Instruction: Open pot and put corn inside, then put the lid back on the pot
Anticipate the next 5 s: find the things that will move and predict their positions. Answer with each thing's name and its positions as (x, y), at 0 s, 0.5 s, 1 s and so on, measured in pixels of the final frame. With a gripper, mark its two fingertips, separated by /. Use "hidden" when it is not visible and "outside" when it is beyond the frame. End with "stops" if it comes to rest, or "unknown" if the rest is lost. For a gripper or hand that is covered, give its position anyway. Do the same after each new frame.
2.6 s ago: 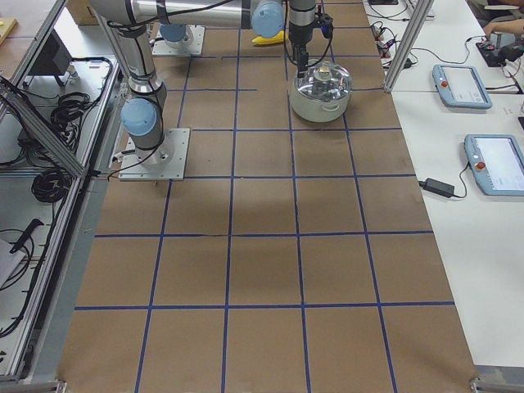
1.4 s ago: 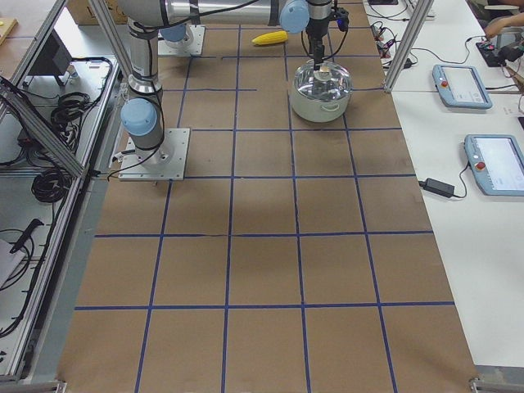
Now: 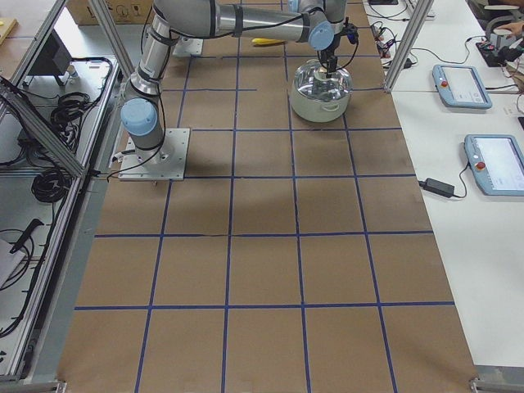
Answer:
glass pot lid: (323, 79) (324, 79) (325, 79) (328, 78) (342, 74) (347, 94) (349, 110) (348, 116) (347, 112) (347, 109) (347, 108)
robot's left gripper: outside outside outside outside outside outside outside outside outside outside (288, 3)/(291, 14)
robot's right gripper: (323, 64)/(328, 77) (322, 65)/(327, 78) (323, 70)/(326, 77) (330, 67)/(333, 75) (343, 60)/(347, 69) (350, 79)/(355, 88) (351, 98)/(355, 108) (351, 102)/(355, 113) (351, 98)/(355, 109) (350, 94)/(353, 105) (350, 93)/(354, 104)

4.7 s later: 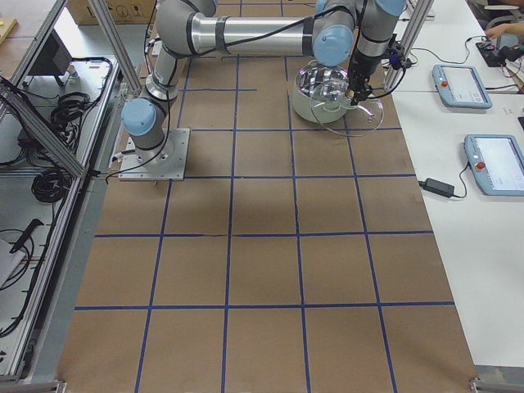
robot's left gripper: outside (286, 9)/(289, 20) (281, 18)/(284, 29) (275, 24)/(280, 34) (274, 26)/(279, 36) (278, 32)/(281, 36) (284, 24)/(285, 27) (290, 15)/(292, 18) (304, 18)/(307, 20) (323, 36)/(326, 37) (333, 54)/(337, 55)

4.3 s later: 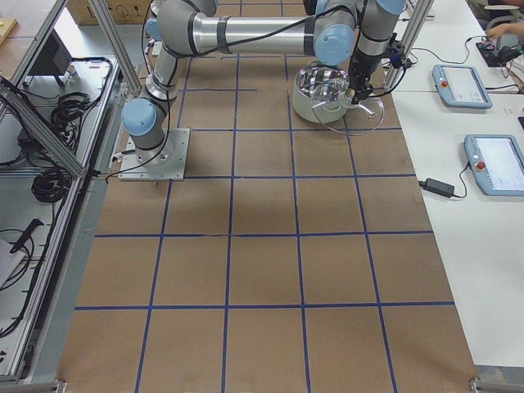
glass pot lid: (347, 107) (347, 106) (347, 104) (346, 103) (343, 90) (338, 78) (333, 77) (328, 76) stops
robot's left gripper: (314, 28)/(317, 29) (330, 46)/(333, 47) (333, 58)/(341, 60) (327, 53)/(340, 60) (323, 24)/(329, 35) outside/(316, 3) outside outside outside stops
robot's right gripper: (350, 93)/(354, 103) (350, 92)/(354, 103) (350, 92)/(354, 103) (349, 90)/(353, 100) (346, 77)/(349, 87) (341, 62)/(344, 71) (332, 62)/(334, 70) (329, 65)/(331, 73) stops

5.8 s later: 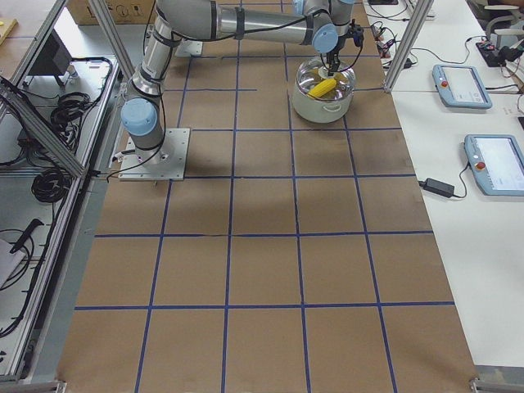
robot's right gripper: (328, 67)/(330, 75) (329, 67)/(330, 76) (329, 67)/(331, 76) (330, 67)/(332, 76) (329, 67)/(331, 77) (328, 62)/(331, 78) (332, 62)/(336, 78) (344, 58)/(348, 73) (348, 55)/(354, 71) (337, 56)/(344, 72) (308, 50)/(314, 67)

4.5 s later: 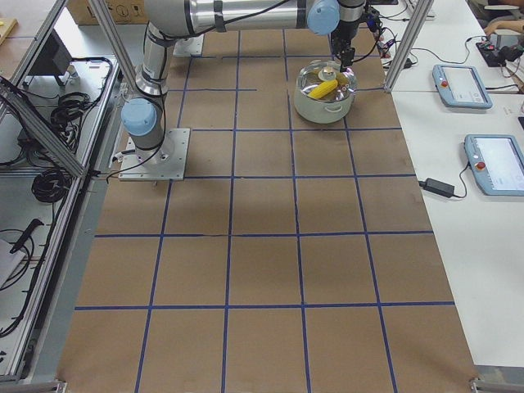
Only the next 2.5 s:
robot's right gripper: (335, 55)/(342, 72) (306, 50)/(311, 67) (281, 51)/(286, 69) (280, 51)/(284, 67) (285, 55)/(290, 71) (286, 57)/(290, 73)

